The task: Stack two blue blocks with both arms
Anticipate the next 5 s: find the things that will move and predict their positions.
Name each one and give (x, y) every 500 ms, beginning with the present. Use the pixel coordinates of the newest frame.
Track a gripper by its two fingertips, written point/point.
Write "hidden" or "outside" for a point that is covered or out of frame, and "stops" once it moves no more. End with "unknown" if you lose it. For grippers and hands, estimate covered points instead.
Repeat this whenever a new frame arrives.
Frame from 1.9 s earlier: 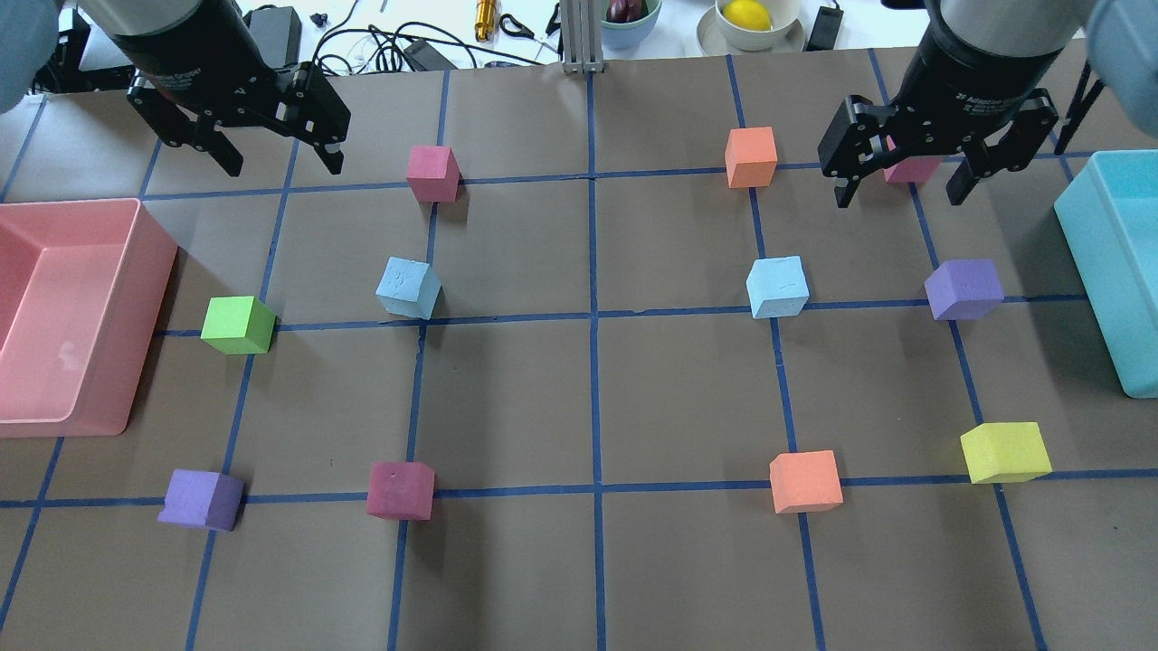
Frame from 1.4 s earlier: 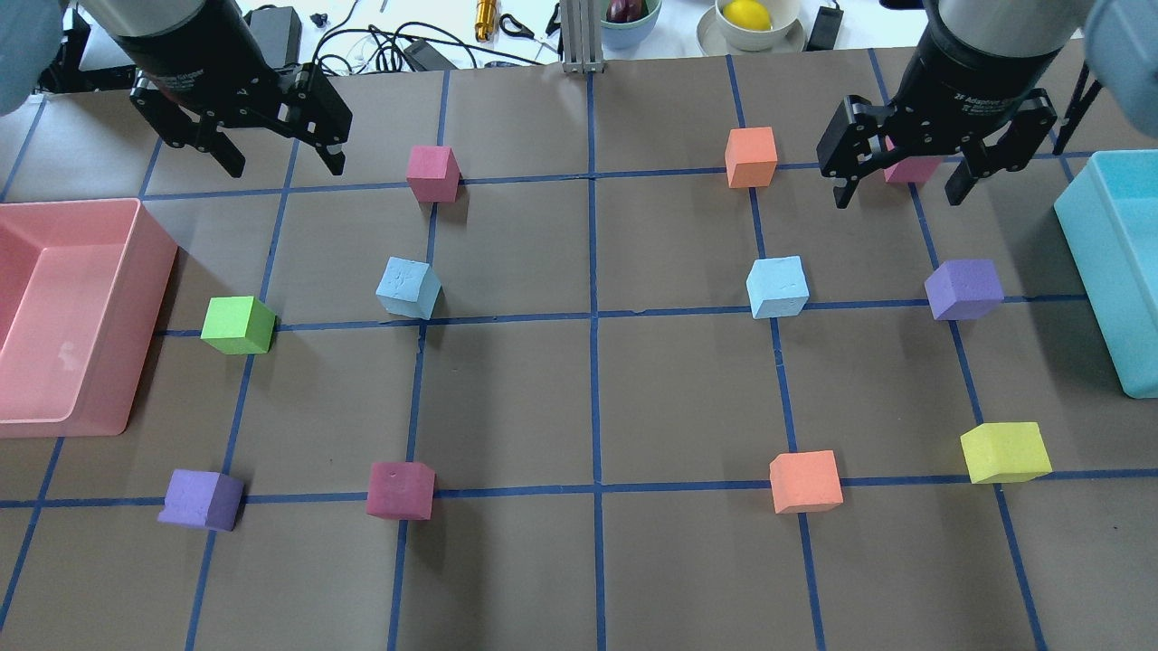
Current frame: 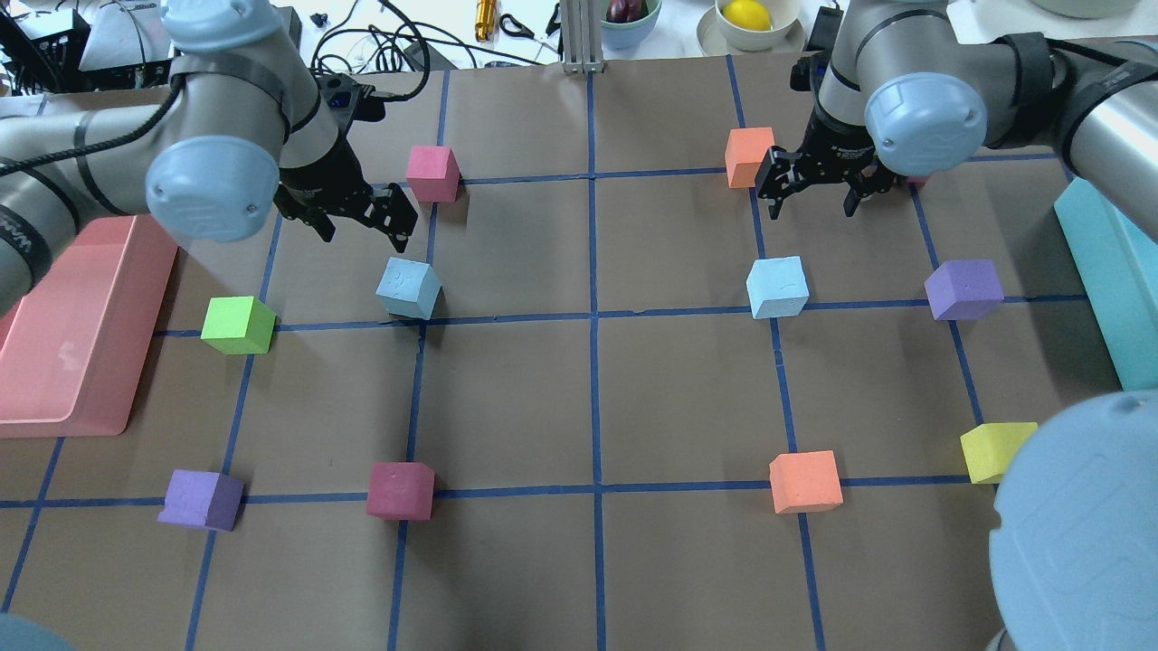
light blue block: (409, 288) (409, 288) (409, 288) (412, 286) (416, 279) (412, 257) (406, 233) (405, 205) (411, 176) (425, 150) (475, 127)
light blue block: (776, 286) (776, 286) (776, 286) (774, 260) (758, 209) (670, 158) (617, 160) (598, 175) (595, 183) stops
robot's left gripper: (335, 239)/(402, 248) (363, 268)/(423, 278) (373, 281)/(431, 289) (385, 285)/(432, 290) (405, 278)/(437, 280) (401, 257)/(434, 257) (392, 233)/(427, 232) (387, 211)/(423, 210) (399, 174)/(436, 170) (409, 152)/(446, 148) (452, 127)/(489, 121)
robot's right gripper: (775, 214)/(843, 212) (750, 250)/(814, 251) (746, 274)/(808, 274) (755, 273)/(793, 272) (737, 192)/(776, 191) (648, 136)/(684, 137) (598, 147)/(631, 150) (582, 167)/(615, 170) (574, 172)/(623, 176) (586, 141)/(645, 148) (658, 121)/(726, 126)

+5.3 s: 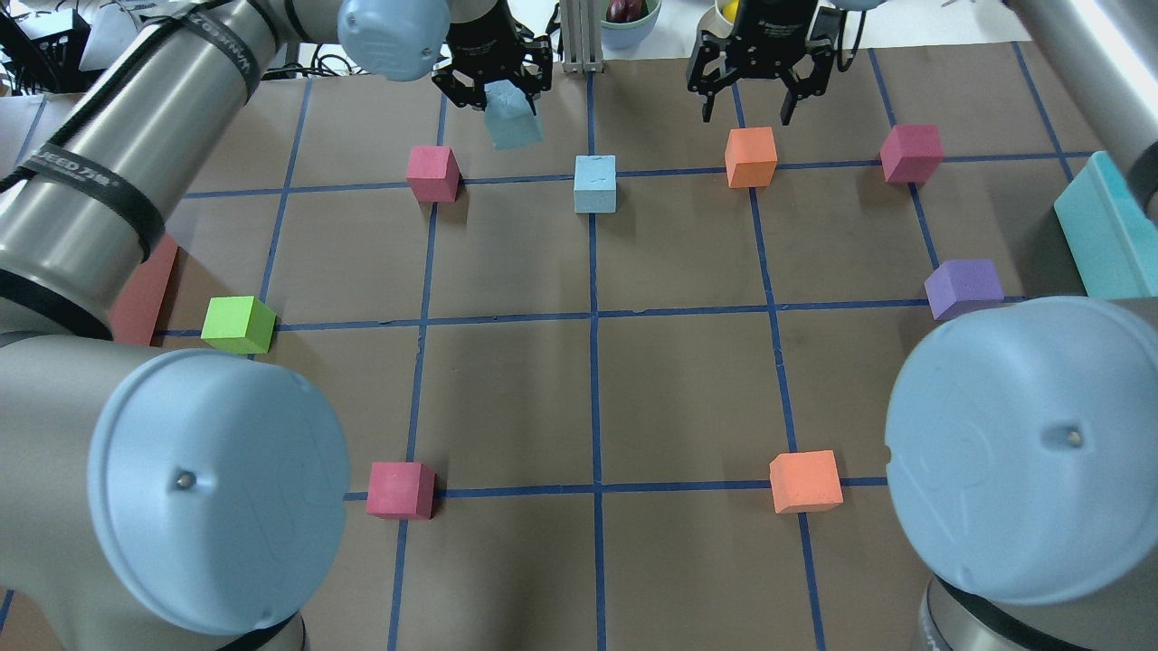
light blue block: (512, 116) (553, 128) (592, 140) (592, 146) stops
robot's left gripper: (494, 119)/(530, 112) (547, 131)/(582, 124) (574, 144)/(608, 137) (575, 154)/(609, 148) (573, 155)/(607, 150) (575, 156)/(608, 150) (570, 160)/(616, 152) (566, 139)/(629, 127) (481, 103)/(556, 104) (355, 144)/(438, 152) (296, 245)/(374, 252)
robot's right gripper: (711, 119)/(782, 122) (765, 169)/(846, 172) (780, 205)/(868, 209) (788, 204)/(879, 207) (820, 230)/(917, 229) (825, 239)/(922, 237) (810, 242)/(906, 242) stops

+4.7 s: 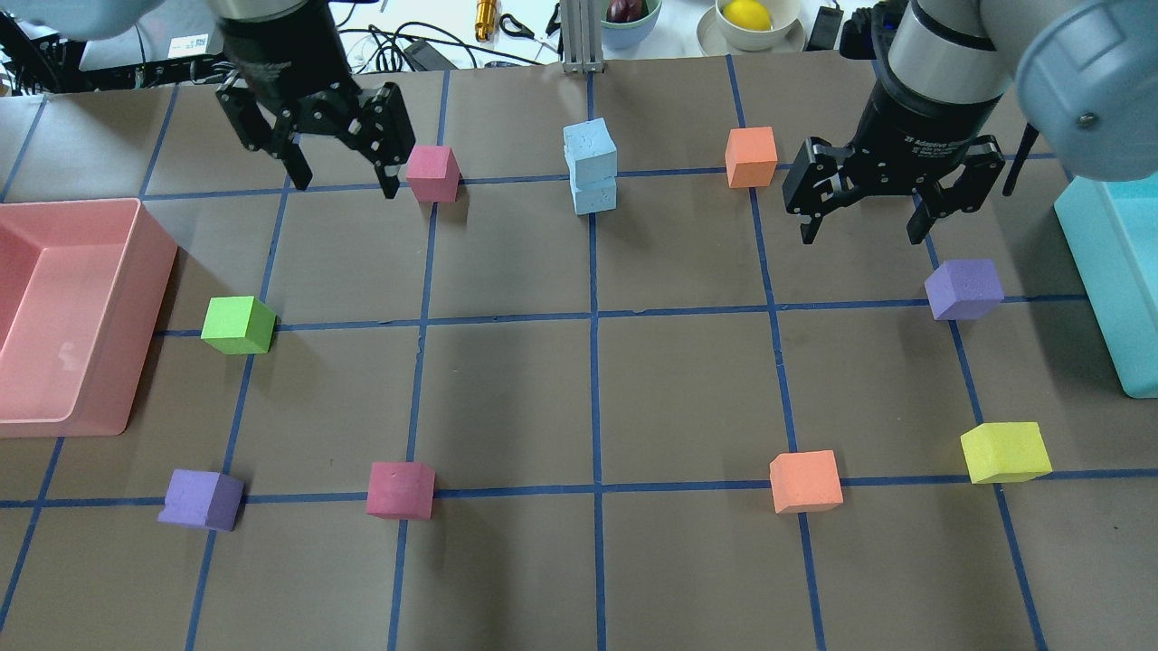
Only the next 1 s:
robot's left gripper: (310, 187)/(394, 195) (296, 261)/(381, 270) (245, 248)/(339, 260)

